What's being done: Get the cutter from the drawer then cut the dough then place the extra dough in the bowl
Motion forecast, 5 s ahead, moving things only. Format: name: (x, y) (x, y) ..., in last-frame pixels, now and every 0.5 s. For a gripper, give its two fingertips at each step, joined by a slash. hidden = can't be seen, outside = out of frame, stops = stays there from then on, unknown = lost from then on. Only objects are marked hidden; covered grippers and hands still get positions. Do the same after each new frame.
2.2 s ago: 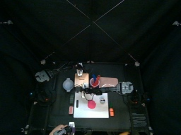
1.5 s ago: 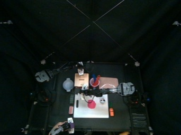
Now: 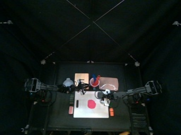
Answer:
round metal cutter: (102, 101) (102, 101) (102, 101) (100, 100) (94, 102) (92, 104) stops
robot's left gripper: (89, 85)/(90, 87) (87, 91)/(87, 93) (88, 96)/(88, 98) (87, 93)/(88, 99) (84, 93)/(85, 99) (82, 93)/(82, 98) stops
robot's right gripper: (101, 101)/(101, 98) (102, 104)/(102, 98) (102, 104)/(102, 99) (99, 104)/(99, 101) (92, 105)/(92, 102) (90, 105)/(90, 103) (91, 105)/(91, 103) (91, 105)/(91, 103) (90, 106)/(90, 103) (90, 106)/(91, 103) (90, 107)/(91, 101)

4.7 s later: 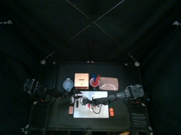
robot's left gripper: (82, 92)/(82, 97) (82, 92)/(83, 98) (86, 94)/(86, 99) (88, 95)/(87, 100) (89, 96)/(88, 101) (87, 100)/(87, 106) (87, 102)/(86, 108) (88, 103)/(87, 108) (88, 100)/(87, 106) (89, 101)/(88, 107) (90, 101)/(89, 106)
robot's right gripper: (90, 106)/(91, 103) (90, 107)/(90, 100) (93, 108)/(92, 102) (98, 104)/(98, 98) (99, 106)/(97, 100) (96, 106)/(96, 100) (94, 108)/(93, 102) (95, 108)/(95, 102) (94, 109)/(94, 103) (94, 110)/(94, 104) (93, 110)/(93, 104)

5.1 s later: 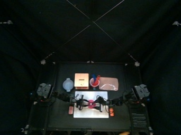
robot's right gripper: (93, 110)/(93, 104) (93, 108)/(93, 105) (93, 108)/(93, 105) (93, 107)/(93, 104) (93, 106)/(93, 103) stops

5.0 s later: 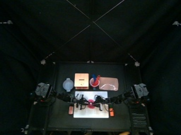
robot's right gripper: (94, 106)/(94, 103) (94, 105)/(94, 103) (94, 106)/(94, 102) (93, 106)/(93, 100) (92, 106)/(92, 100) (91, 106)/(92, 100) (91, 105)/(91, 99) (90, 105)/(91, 99) (90, 105)/(90, 100) (90, 104)/(90, 101) (89, 103)/(90, 102)

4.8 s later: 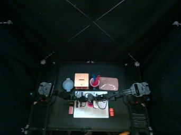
robot's right gripper: (89, 103)/(89, 102) (90, 103)/(90, 101) (91, 100)/(91, 98) (91, 101)/(91, 99) (90, 104)/(90, 102) (90, 104)/(90, 102) (89, 104)/(89, 102) (90, 104)/(90, 102) (90, 104)/(90, 102) (90, 104)/(90, 102) (90, 106)/(90, 100)

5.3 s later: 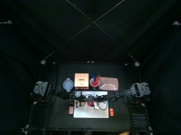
robot's left gripper: (88, 98)/(87, 101) (87, 98)/(87, 102) (87, 97)/(87, 104) (90, 100)/(89, 107) (89, 100)/(88, 107) (89, 101)/(88, 106) (89, 101)/(88, 105) (88, 102)/(88, 105) (88, 101)/(88, 104) stops
robot's right gripper: (90, 107)/(90, 100) (93, 105)/(92, 99) (95, 105)/(94, 99) (93, 106)/(93, 99) (92, 107)/(92, 101) (92, 107)/(92, 102) (92, 106)/(92, 103) (93, 106)/(93, 103) (93, 106)/(93, 103) (93, 105)/(93, 102) (93, 104)/(93, 101)

